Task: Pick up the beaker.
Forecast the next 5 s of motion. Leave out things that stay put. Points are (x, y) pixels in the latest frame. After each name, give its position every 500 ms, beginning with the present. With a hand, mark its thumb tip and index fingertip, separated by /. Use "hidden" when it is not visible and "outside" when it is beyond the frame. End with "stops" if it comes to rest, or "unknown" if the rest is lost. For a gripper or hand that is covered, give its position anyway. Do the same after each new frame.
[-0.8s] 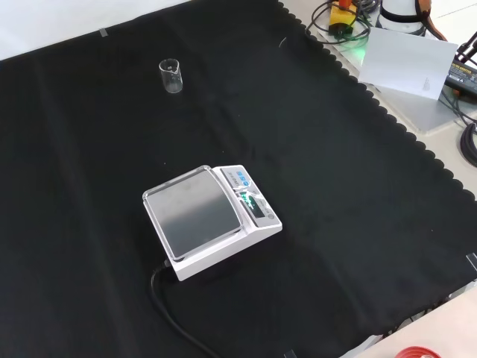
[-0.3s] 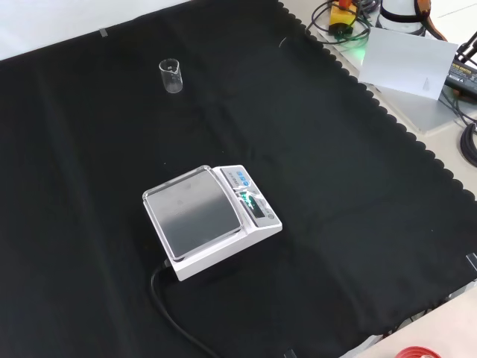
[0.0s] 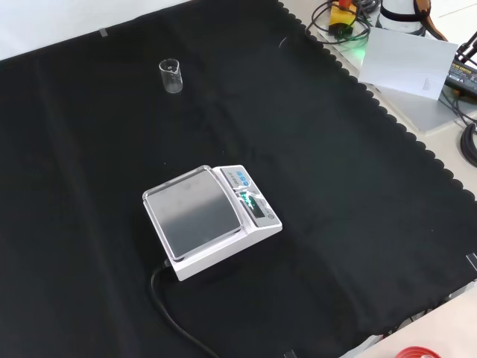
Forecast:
white robot hand: outside outside outside outside outside (198, 30)/(159, 17) (194, 44)/(155, 32) (193, 55)/(155, 46) (193, 67)/(156, 59) (194, 71)/(152, 63) (191, 73)/(152, 70)

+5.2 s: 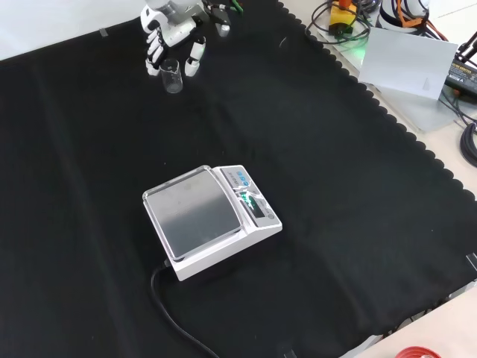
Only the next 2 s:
small glass beaker: (171, 76) (171, 76) (170, 68) (168, 59) (166, 51)
white robot hand: (189, 74)/(154, 73) (185, 84)/(159, 85) (182, 74)/(157, 75) (179, 65)/(155, 65) (177, 55)/(154, 55)

